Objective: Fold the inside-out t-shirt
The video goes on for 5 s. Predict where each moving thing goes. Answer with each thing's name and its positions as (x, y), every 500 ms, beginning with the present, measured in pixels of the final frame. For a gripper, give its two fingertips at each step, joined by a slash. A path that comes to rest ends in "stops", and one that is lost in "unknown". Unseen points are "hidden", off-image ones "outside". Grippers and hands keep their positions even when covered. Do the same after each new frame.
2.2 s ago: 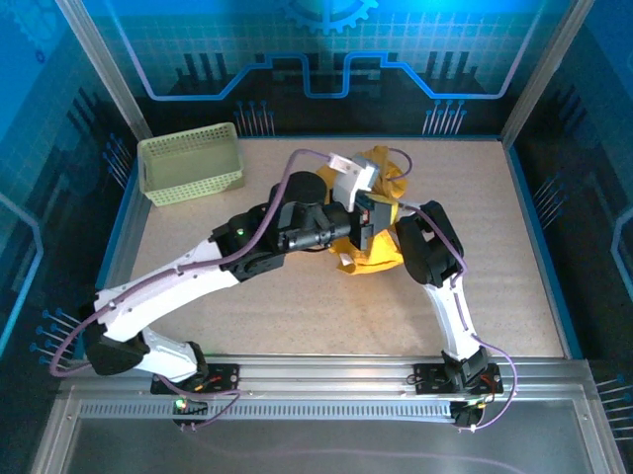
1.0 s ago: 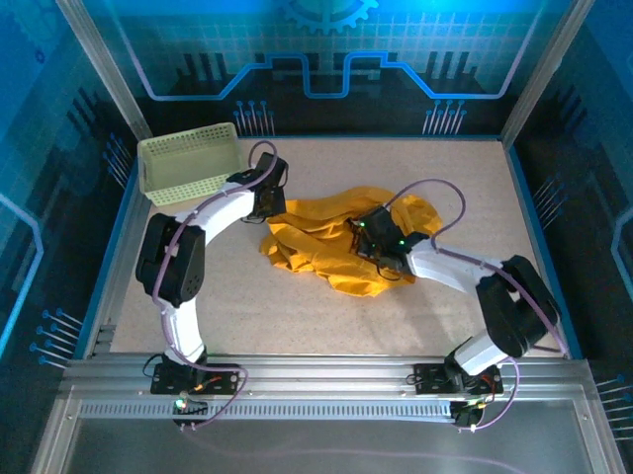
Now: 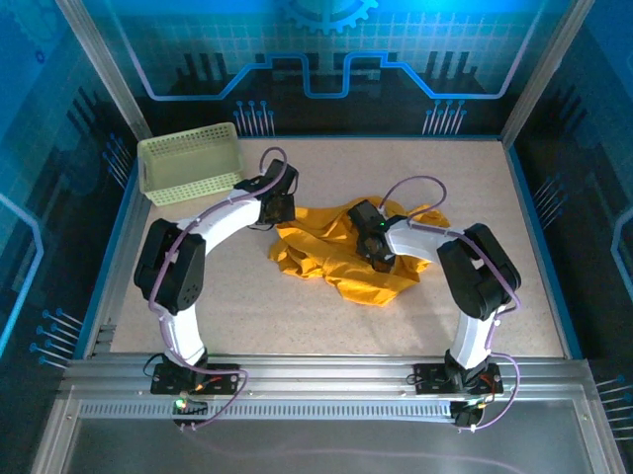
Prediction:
yellow t-shirt: (356, 247) (349, 239) (345, 238) (347, 245) (351, 253) (355, 261) (354, 260) (356, 258) (355, 259) (351, 264) (350, 267)
robot's left gripper: (279, 214)/(279, 214) (268, 215)/(268, 215) (267, 216)/(289, 217) (310, 203)/(338, 212) (317, 194)/(318, 194) (265, 222)/(286, 220) (329, 236)/(345, 237) (302, 245)/(302, 245) (291, 253)/(315, 259) (309, 251)/(327, 255) (324, 252)/(332, 253)
robot's right gripper: (368, 247)/(381, 251) (368, 240)/(369, 241) (351, 229)/(352, 229) (338, 241)/(338, 241) (342, 244)/(343, 244) (356, 229)/(357, 229) (352, 224)/(353, 224) (378, 211)/(379, 211) (356, 219)/(357, 219) (349, 221)/(349, 221) (348, 228)/(348, 228)

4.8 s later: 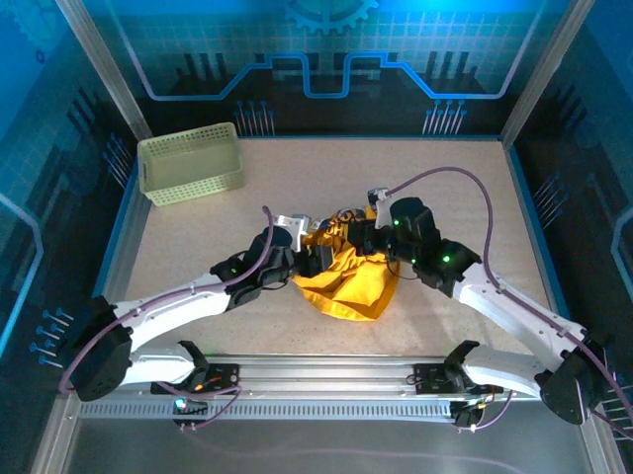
yellow t-shirt: (350, 267) (350, 268) (344, 269) (338, 274) (333, 280) (332, 281) (331, 281) (331, 280) (330, 239) (332, 245) (327, 256)
robot's left gripper: (318, 250)/(332, 251) (327, 256)/(335, 257) (320, 240)/(320, 240) (316, 250)/(317, 250) (299, 249)/(299, 250) (284, 268)/(285, 268) (285, 265)/(285, 265) (285, 264)/(285, 264) (283, 181)/(284, 181) (280, 223)/(280, 223) (247, 255)/(266, 252)
robot's right gripper: (347, 227)/(348, 227) (348, 226)/(348, 226) (360, 236)/(381, 239) (345, 239)/(366, 234) (322, 274)/(341, 264) (324, 264)/(343, 254) (320, 264)/(337, 256) (331, 252)/(332, 251) (364, 193)/(365, 193) (341, 242)/(357, 236) (353, 257)/(375, 252)

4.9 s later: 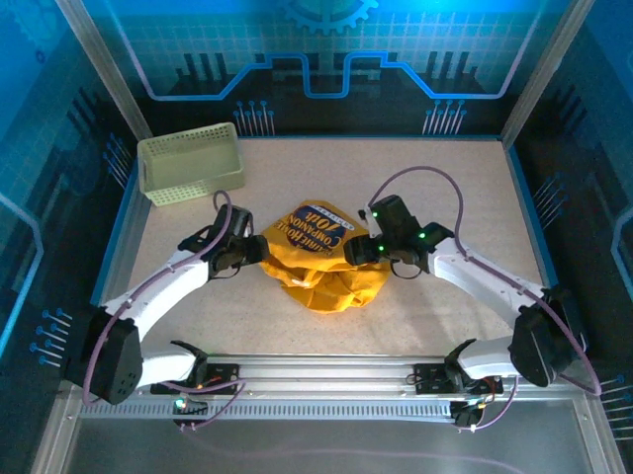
robot's left gripper: (251, 251)/(263, 248) (291, 263)/(316, 269) (314, 251)/(346, 264) (332, 241)/(338, 243) (333, 243)/(333, 243) (322, 236)/(323, 236) (316, 236)/(316, 236) (309, 214)/(316, 214) (304, 245)/(327, 247) (324, 268)/(342, 266) (340, 269)/(340, 269)
robot's right gripper: (349, 251)/(371, 247) (358, 247)/(359, 247) (349, 236)/(350, 235) (349, 240)/(350, 240) (360, 225)/(376, 222) (341, 253)/(363, 246) (345, 246)/(347, 245) (340, 262)/(341, 261) (359, 269)/(360, 269) (367, 279)/(370, 279) (369, 280)/(385, 279)

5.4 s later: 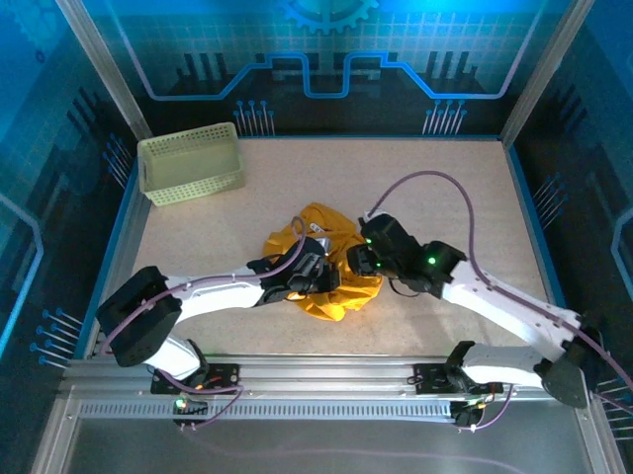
robot's left gripper: (338, 278)/(338, 278) (337, 275)/(337, 275) (338, 275)/(338, 275) (317, 258)/(333, 263) (324, 259)/(340, 266) (334, 255)/(343, 257) (339, 263)/(340, 263) (341, 265)/(342, 265) (343, 268)/(343, 268) (344, 268)/(344, 268) (322, 257)/(335, 264)
robot's right gripper: (354, 255)/(371, 251) (345, 269)/(359, 266) (349, 265)/(350, 264) (361, 239)/(362, 239) (349, 242)/(350, 242) (348, 254)/(348, 253) (378, 237)/(379, 237) (360, 251)/(376, 249) (350, 256)/(366, 257) (355, 257)/(358, 257) (366, 242)/(367, 242)

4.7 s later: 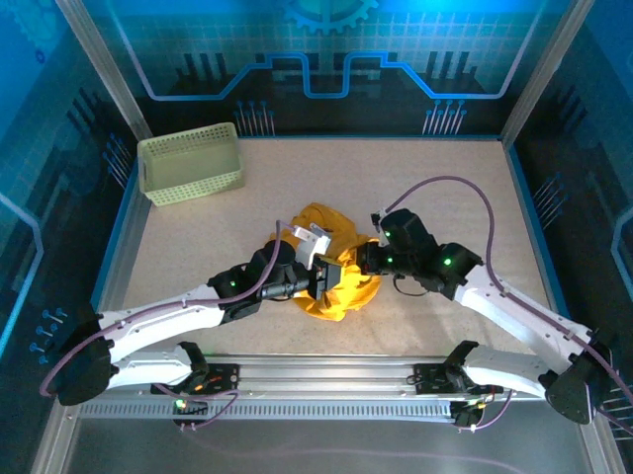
robot's left gripper: (341, 266)/(344, 268) (325, 256)/(340, 266) (340, 258)/(344, 261) (315, 245)/(331, 252) (334, 254)/(352, 269) (345, 250)/(356, 257) (345, 249)/(346, 250) (320, 233)/(320, 233) (320, 237)/(320, 238) (287, 223)/(288, 223) (290, 243)/(317, 252)
robot's right gripper: (358, 256)/(359, 256) (364, 242)/(365, 242) (357, 246)/(357, 246) (355, 243)/(355, 242) (343, 237)/(344, 236) (335, 237)/(336, 237) (344, 236)/(345, 236) (353, 253)/(370, 247) (340, 257)/(350, 254) (351, 254)/(352, 254) (346, 257)/(347, 256)

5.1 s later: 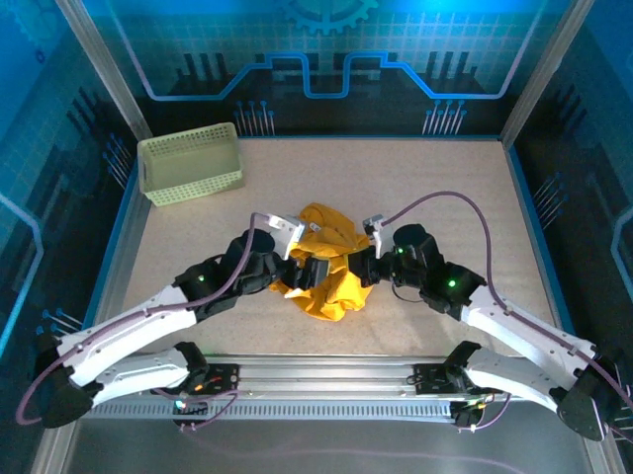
robot's left gripper: (297, 242)/(326, 259) (318, 246)/(332, 257) (331, 251)/(332, 252) (336, 249)/(336, 250) (321, 236)/(323, 237) (302, 224)/(321, 227) (315, 237)/(330, 244) (319, 257)/(333, 264) (323, 274)/(334, 278) (326, 257)/(336, 258) (337, 254)/(346, 256)
robot's right gripper: (346, 256)/(347, 256) (342, 263)/(343, 263) (354, 262)/(358, 258) (345, 266)/(366, 256) (341, 265)/(342, 264) stops

